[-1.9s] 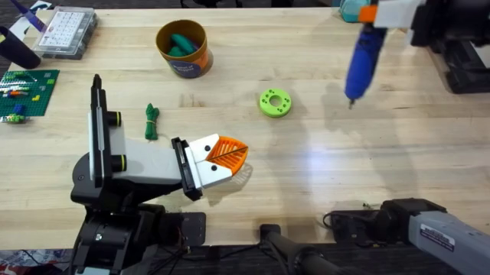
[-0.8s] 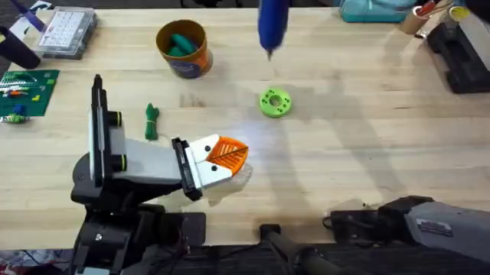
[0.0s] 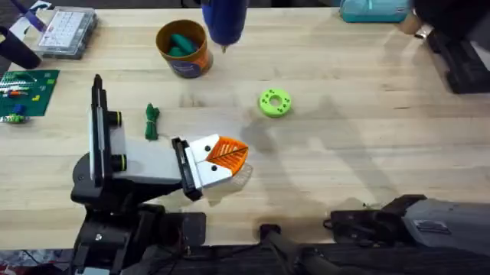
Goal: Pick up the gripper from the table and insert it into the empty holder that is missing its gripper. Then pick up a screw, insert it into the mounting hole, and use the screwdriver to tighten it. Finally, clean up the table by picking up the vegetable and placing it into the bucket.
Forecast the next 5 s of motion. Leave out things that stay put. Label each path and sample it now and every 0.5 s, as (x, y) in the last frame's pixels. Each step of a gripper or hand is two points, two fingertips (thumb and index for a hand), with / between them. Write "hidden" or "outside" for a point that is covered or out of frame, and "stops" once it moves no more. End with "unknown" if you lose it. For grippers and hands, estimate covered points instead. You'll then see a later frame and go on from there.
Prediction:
blue electric screwdriver: (224, 6) (224, 19) (222, 32) (206, 40) (190, 50) (175, 60) (174, 65) (173, 70) (173, 74) (172, 77) (172, 79)
robot's right gripper: outside outside outside (183, 22)/(182, 21) (182, 27)/(181, 25) (151, 58)/(150, 56) (147, 69)/(146, 68) (151, 78)/(150, 77) (154, 81)/(153, 80) (151, 87)/(150, 86) (152, 88)/(152, 86)

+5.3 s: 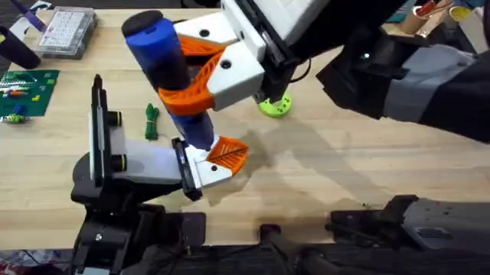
blue electric screwdriver: (172, 79) (174, 82) (175, 84) (174, 79) (196, 52) (235, 24) (276, 39) (317, 53) (331, 72) (330, 79) (330, 76)
robot's left gripper: (248, 149)/(248, 149) (248, 149)/(248, 149) (248, 149)/(248, 149) (248, 149)/(248, 149) (248, 149)/(248, 149) (248, 149)/(248, 149) (248, 149)/(248, 149) (248, 149)/(248, 149) (248, 149)/(248, 149) (248, 149)/(248, 149) (240, 130)/(257, 170)
robot's right gripper: (152, 87)/(151, 86) (154, 90)/(154, 88) (155, 90)/(154, 89) (155, 90)/(154, 89) outside outside (298, 20)/(298, 20) (320, 45)/(320, 45) (313, 68)/(313, 67) (315, 75)/(315, 75) (313, 77)/(322, 59)

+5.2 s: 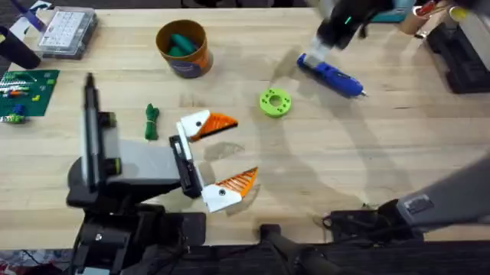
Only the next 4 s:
human hand: outside outside outside outside outside outside outside (330, 221)/(342, 198) (315, 82)/(333, 60)
robot's left gripper: (239, 126)/(257, 168) (219, 103)/(247, 138) (179, 81)/(218, 100) (93, 99)/(141, 97) (111, 113)/(144, 104) stops
robot's right gripper: (312, 56)/(333, 25) outside outside (347, 26)/(396, 14) stops

